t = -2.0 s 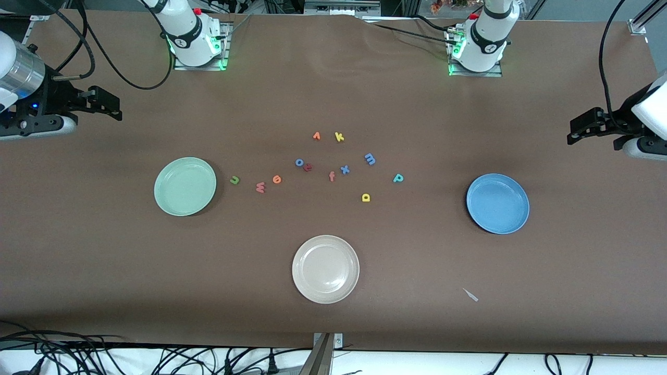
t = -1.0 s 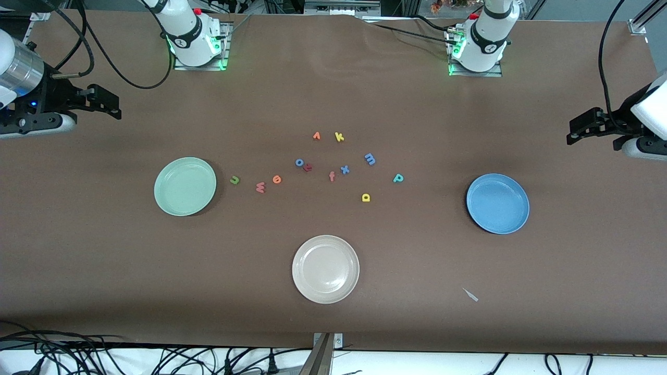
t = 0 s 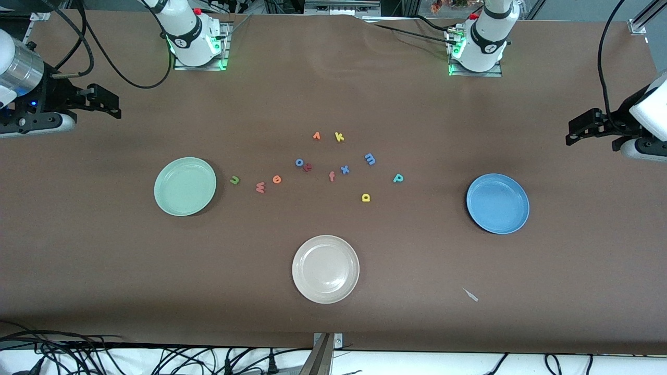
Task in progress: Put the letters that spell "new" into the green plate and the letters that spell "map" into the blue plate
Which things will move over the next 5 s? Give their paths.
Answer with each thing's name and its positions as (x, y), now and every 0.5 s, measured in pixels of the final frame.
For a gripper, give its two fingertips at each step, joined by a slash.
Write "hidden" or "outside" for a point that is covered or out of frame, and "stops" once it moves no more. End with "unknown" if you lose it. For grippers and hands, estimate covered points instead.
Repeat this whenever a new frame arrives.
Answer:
robot's left gripper: (568, 141)/(611, 146) (568, 141)/(611, 146) (567, 142)/(610, 147) (565, 143)/(608, 148) (565, 144)/(607, 150) (517, 161)/(554, 170) (439, 165)/(474, 166) (387, 166)/(418, 163) (361, 164)/(387, 157) (355, 165)/(379, 156) (354, 162)/(376, 154)
robot's right gripper: (78, 119)/(118, 115) (79, 119)/(119, 115) (79, 119)/(119, 114) (81, 119)/(120, 115) (83, 122)/(122, 118) (113, 133)/(151, 130) (151, 149)/(185, 149) (185, 167)/(215, 172) (207, 173)/(234, 180) (216, 173)/(241, 179) (220, 172)/(244, 177)

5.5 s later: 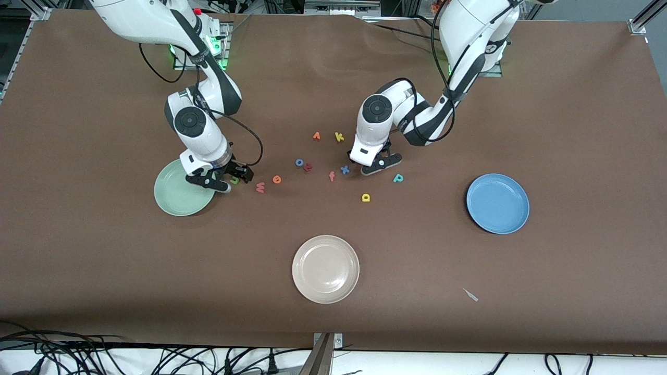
green letter n: (235, 180) (235, 180) (235, 180) (234, 180) (233, 180) (219, 181) (194, 184) (197, 190) hidden (198, 192) (198, 192)
robot's left gripper: (359, 161)/(373, 155) (362, 160)/(369, 157) (369, 161)/(376, 158) (401, 172)/(410, 171) (451, 185)/(459, 186) (495, 192)/(503, 196) (489, 190)/(508, 200) (462, 189)/(487, 203) (416, 187)/(442, 201) (395, 183)/(420, 196) (392, 172)/(416, 185)
robot's right gripper: (222, 174)/(246, 181) (225, 176)/(246, 182) (226, 178)/(244, 183) (227, 179)/(242, 183) (231, 181)/(238, 183) (219, 179)/(226, 181) (180, 183)/(189, 183) (184, 182)/(194, 183) (200, 181)/(223, 185) (238, 180)/(259, 187) (249, 182)/(270, 188)

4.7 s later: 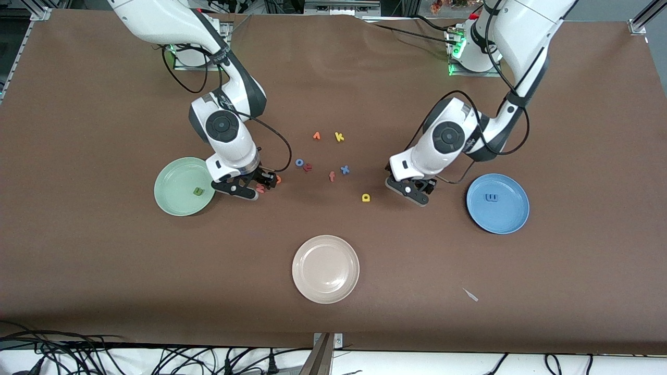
red letter w: (261, 187) (261, 187) (261, 187) (255, 189) (227, 190) (202, 183) hidden hidden (206, 182) stops
robot's left gripper: (392, 177)/(416, 190) (389, 170)/(413, 183) (388, 168)/(409, 181) (390, 173)/(407, 183) (393, 177)/(404, 183) (401, 182)/(408, 186) (429, 185)/(437, 190) (480, 194)/(486, 200) (481, 190)/(496, 205) (435, 189)/(461, 200) (385, 191)/(413, 194)
robot's right gripper: (247, 181)/(268, 187) (250, 183)/(270, 189) (252, 183)/(270, 188) (257, 186)/(264, 188) (219, 188)/(228, 189) (191, 179)/(200, 179) (193, 176)/(213, 178) (237, 172)/(259, 178) (263, 176)/(284, 182) (267, 177)/(285, 183) (269, 178)/(284, 183)

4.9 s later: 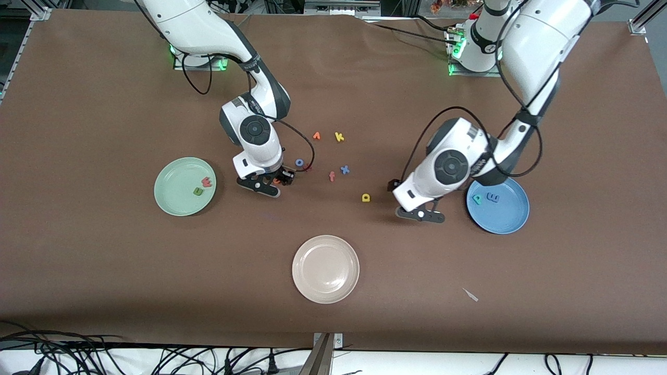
orange letter e: (276, 179) (276, 179) hidden (189, 179) stops
robot's left gripper: (395, 191)/(423, 196) (358, 188)/(385, 189) (351, 197)/(378, 197) (355, 200)/(378, 201) (357, 199)/(374, 200) (358, 197)/(373, 198) (359, 197)/(368, 198) (361, 197)/(369, 198) (379, 199)/(387, 200) (414, 199)/(422, 202) (474, 202)/(481, 207)
robot's right gripper: (268, 177)/(284, 183) (273, 180)/(281, 183) (242, 185)/(250, 187) (190, 183)/(199, 184) (175, 174)/(195, 174) (160, 170)/(191, 172) (132, 153)/(169, 154) (117, 143)/(156, 145) (105, 144)/(144, 146) (92, 141)/(130, 144) (91, 136)/(130, 139)

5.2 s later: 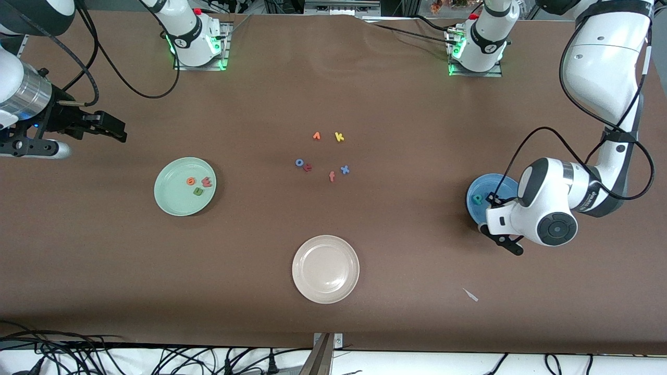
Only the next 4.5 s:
robot's left gripper: (493, 202)/(502, 208) (500, 198)/(524, 213) (527, 192)/(561, 202) (557, 166)/(596, 169) (553, 152)/(594, 148) (556, 134)/(596, 133) (576, 131)/(617, 129) (574, 127)/(616, 127) stops

